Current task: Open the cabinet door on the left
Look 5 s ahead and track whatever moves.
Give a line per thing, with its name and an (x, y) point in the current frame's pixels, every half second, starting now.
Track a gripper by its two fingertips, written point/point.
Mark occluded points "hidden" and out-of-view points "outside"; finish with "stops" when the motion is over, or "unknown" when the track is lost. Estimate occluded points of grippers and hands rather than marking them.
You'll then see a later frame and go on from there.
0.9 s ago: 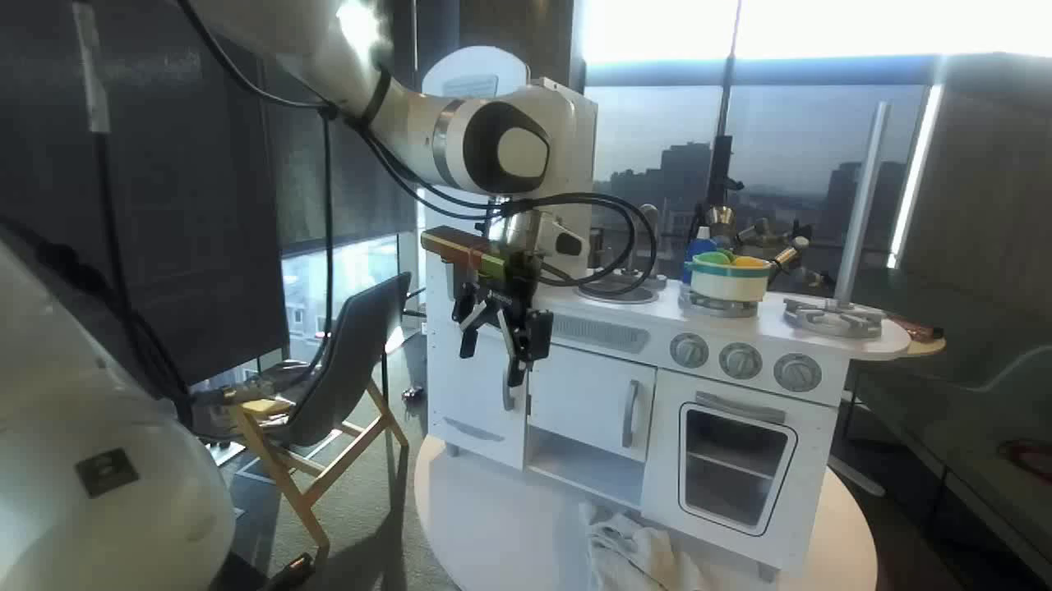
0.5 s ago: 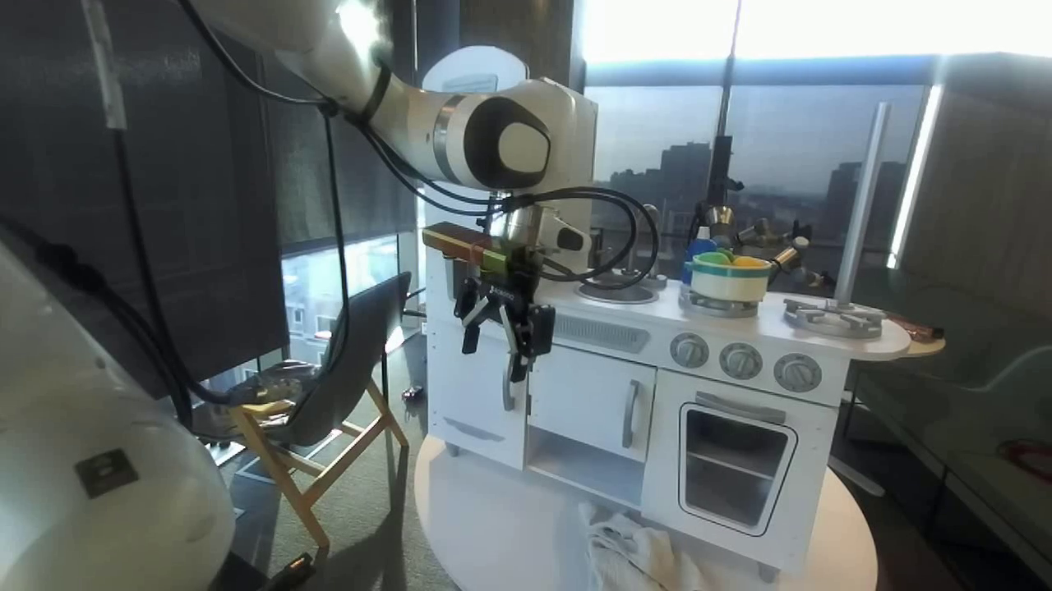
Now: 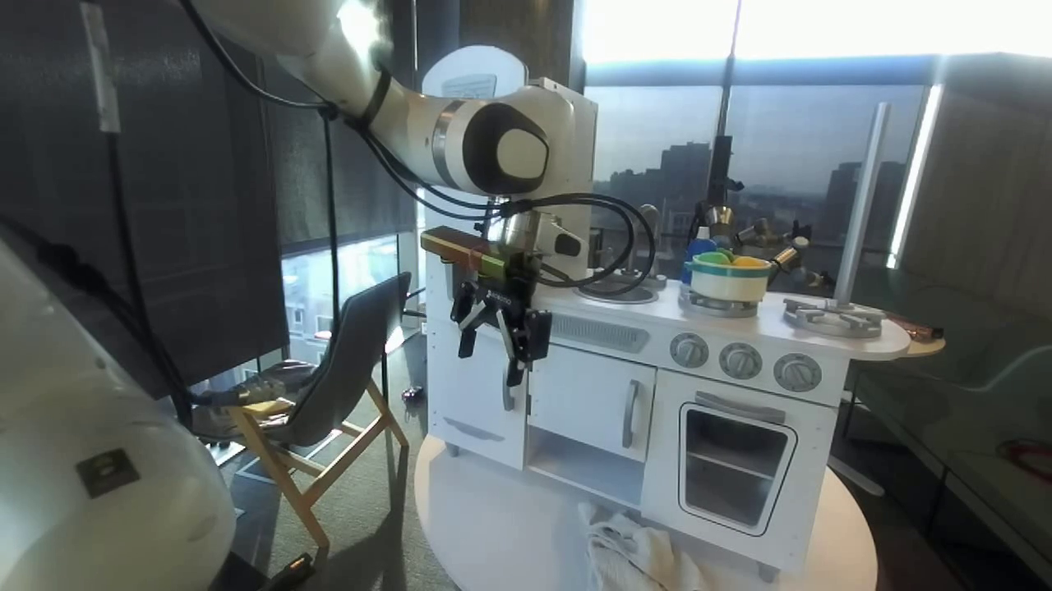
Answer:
gripper: (516, 385)/(469, 360) (519, 342)/(472, 325) (516, 261)/(468, 249) (490, 196)/(444, 187) (480, 195)/(434, 186) (481, 195)/(436, 187) (485, 197)/(440, 189) (485, 204)/(440, 197) (490, 217)/(446, 210) (512, 199)/(470, 195) (513, 203)/(490, 201)

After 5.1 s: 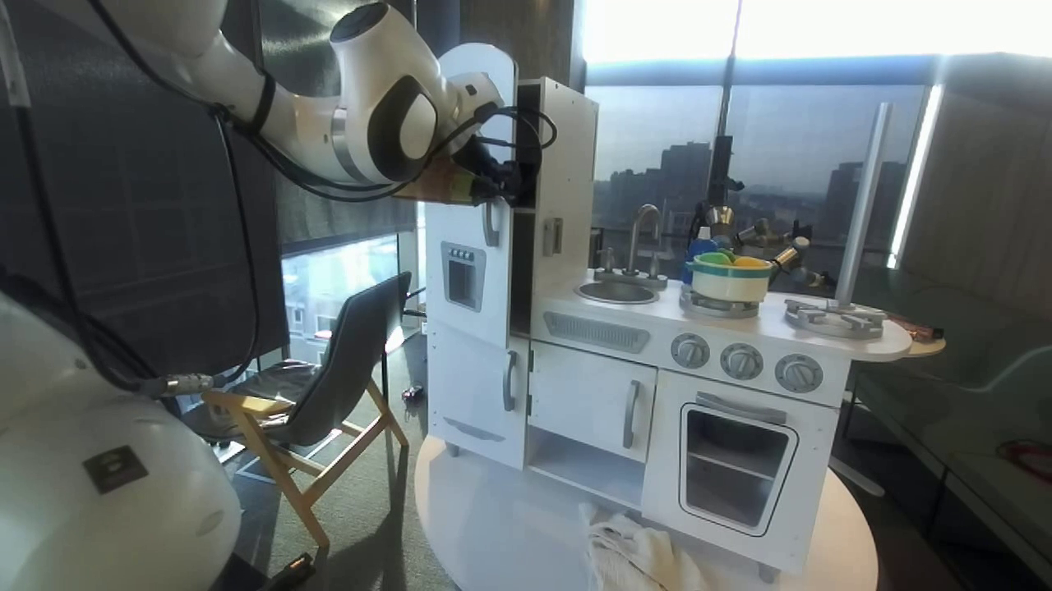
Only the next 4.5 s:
white arched toy fridge door: (468, 197) (466, 197) (460, 198) (452, 199) (441, 199) (423, 198) (394, 196) (369, 192) (360, 187) (363, 182)
gripper: (513, 203)/(489, 201) (510, 203)/(486, 202) (509, 198)/(462, 196) (533, 201)/(484, 201) (557, 212)/(512, 210) (525, 219)/(480, 211) (484, 225)/(437, 218) (450, 221)/(404, 215) (445, 220)/(400, 215) (452, 254)/(404, 247)

